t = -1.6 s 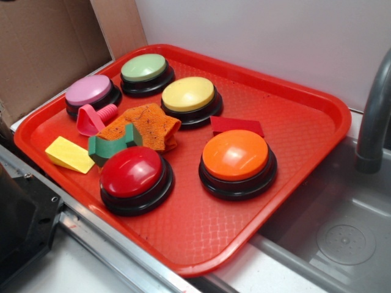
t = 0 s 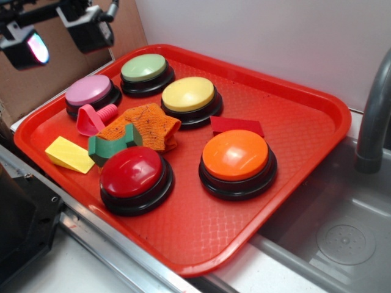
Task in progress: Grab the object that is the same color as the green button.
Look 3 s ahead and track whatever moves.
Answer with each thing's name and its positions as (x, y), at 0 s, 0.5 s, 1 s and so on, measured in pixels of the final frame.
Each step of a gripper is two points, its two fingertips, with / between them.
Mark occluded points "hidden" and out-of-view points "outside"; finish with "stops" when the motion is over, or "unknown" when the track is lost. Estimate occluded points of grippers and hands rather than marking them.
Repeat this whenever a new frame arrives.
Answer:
green arch block: (115, 148) (115, 148) (113, 148) (113, 149) (115, 150) (114, 133) (112, 123)
robot's right gripper: (52, 66)/(102, 51) (95, 105)/(143, 87) (117, 136)/(163, 121) (123, 150)/(168, 137) (133, 150)/(162, 143) (134, 144)/(154, 138) (125, 91)/(145, 86)

